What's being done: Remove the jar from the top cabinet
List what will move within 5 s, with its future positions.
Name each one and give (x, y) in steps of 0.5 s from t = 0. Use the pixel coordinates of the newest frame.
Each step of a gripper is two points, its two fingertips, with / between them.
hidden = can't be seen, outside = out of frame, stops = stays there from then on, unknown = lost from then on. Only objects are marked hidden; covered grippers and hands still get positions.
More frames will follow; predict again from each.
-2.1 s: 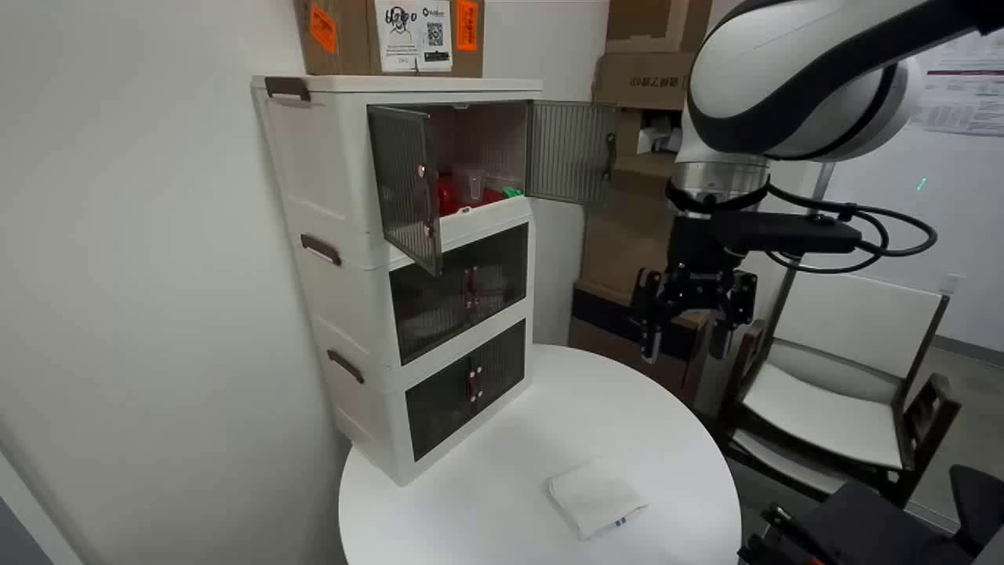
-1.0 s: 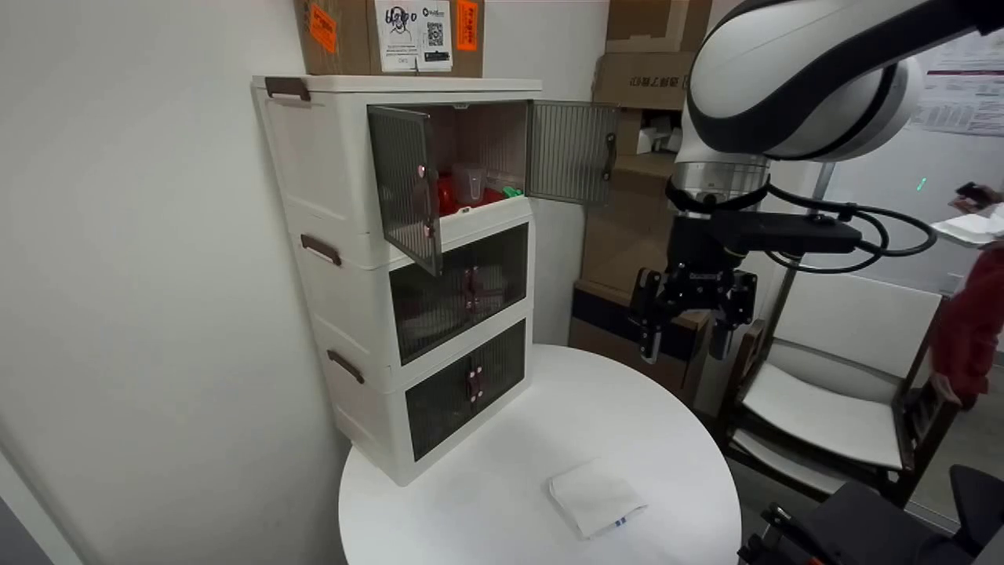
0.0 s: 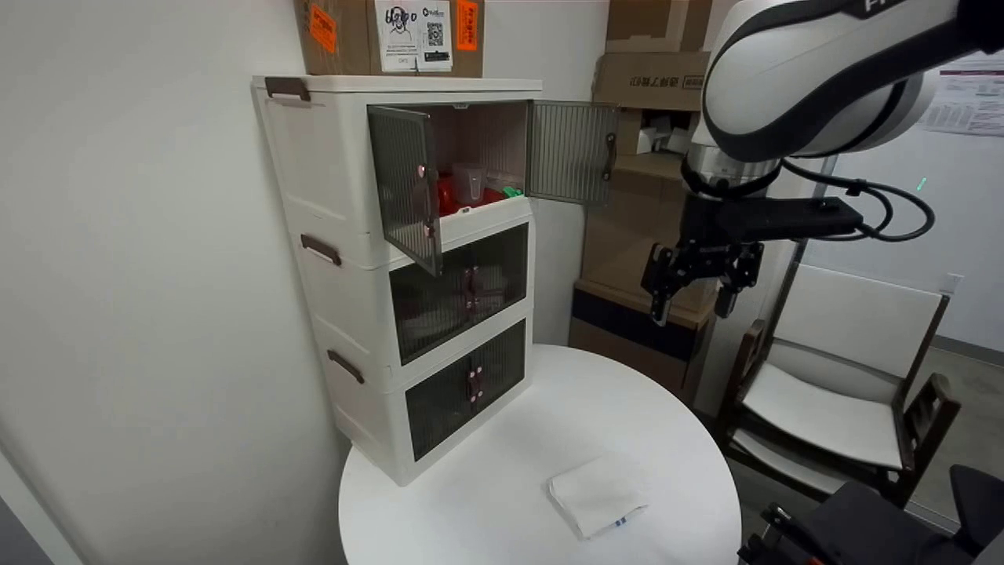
gripper: (718, 314)/(661, 322) (719, 263)/(668, 277) (719, 263)/(668, 277) (698, 254)/(645, 263) (655, 210)/(606, 213) (612, 175)/(568, 176) (557, 182)/(513, 178) (556, 181)/(512, 177) (561, 190)/(519, 185) (560, 189)/(520, 180) (552, 197)/(511, 190)

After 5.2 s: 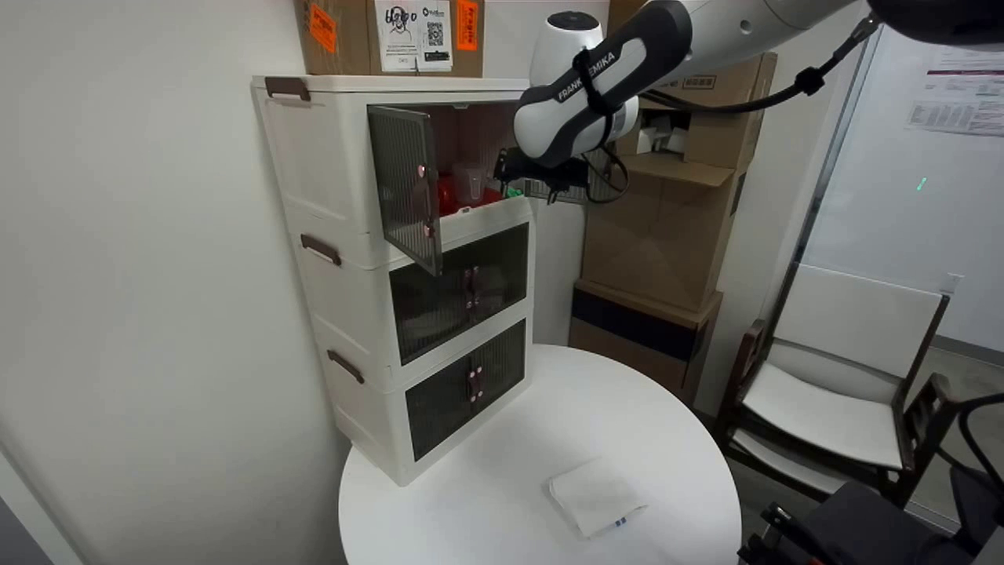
gripper: (547, 200)/(505, 194) (542, 202)/(501, 194) (534, 197)/(494, 190) (525, 190)/(485, 183) (514, 191)/(476, 185) (505, 194)/(468, 187) (500, 192)/(462, 184) (493, 191)/(460, 184) (481, 191)/(468, 188) (479, 190)/(470, 189) (487, 187)/(478, 186)

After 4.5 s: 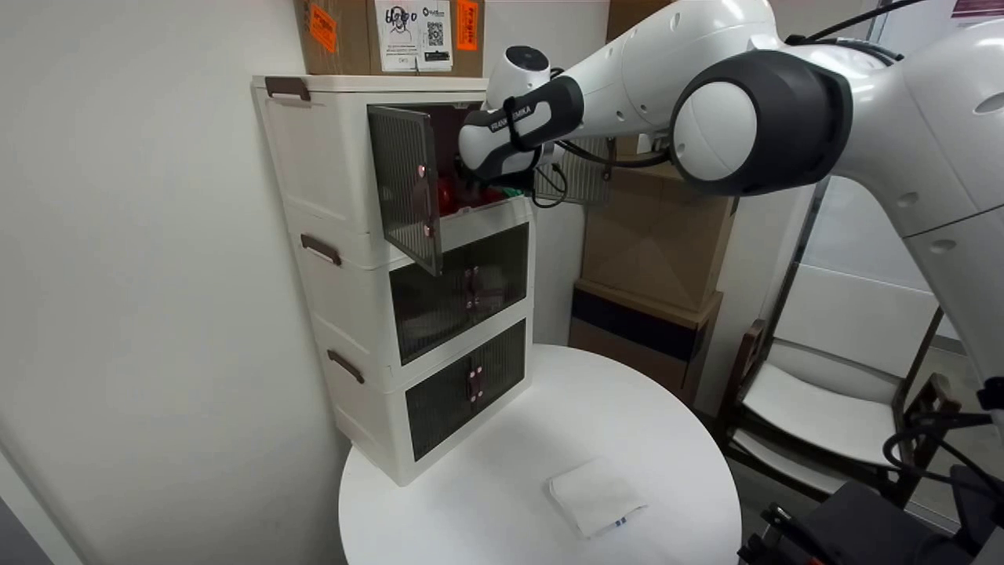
clear plastic jar: (469, 185) (476, 178) (483, 173) (505, 174) (551, 196) (587, 243) (622, 292) (631, 332) (591, 350) hidden hidden
gripper: (479, 190)/(470, 189) (488, 187)/(479, 186) (499, 186)/(489, 184) (512, 180)/(501, 180) (568, 208)/(557, 208) (587, 252)/(576, 252) (631, 308)/(621, 308) (635, 342)/(625, 341) (595, 365)/(586, 365) (576, 395)/(567, 395) (575, 412)/(566, 413)

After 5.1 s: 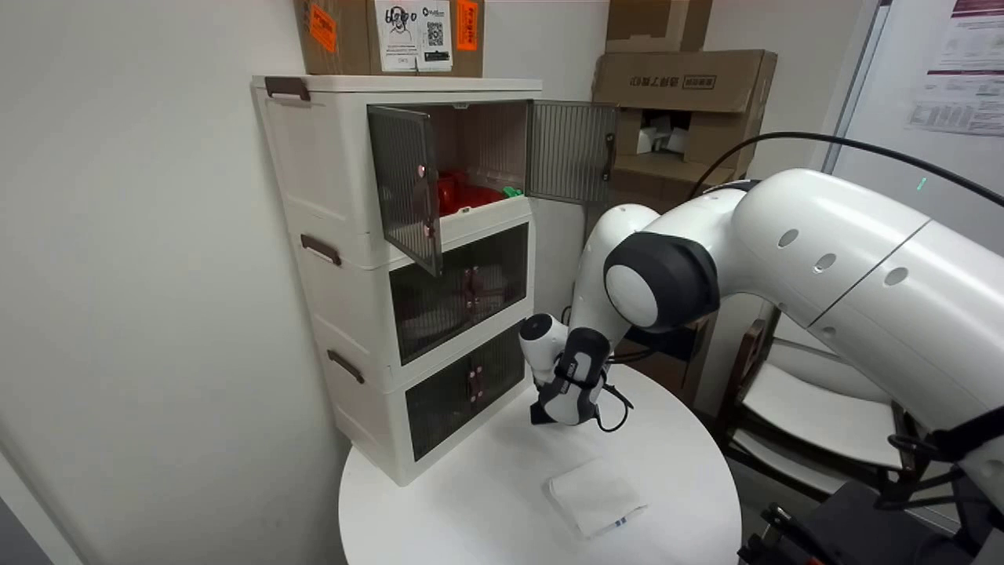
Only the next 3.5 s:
gripper: (576, 414)/(568, 415) (582, 410)/(565, 412) (575, 366)/(542, 369) (572, 304)/(536, 306) (606, 260)/(568, 258) (633, 199)/(598, 202) (610, 138)/(583, 142) (591, 120)/(571, 121)

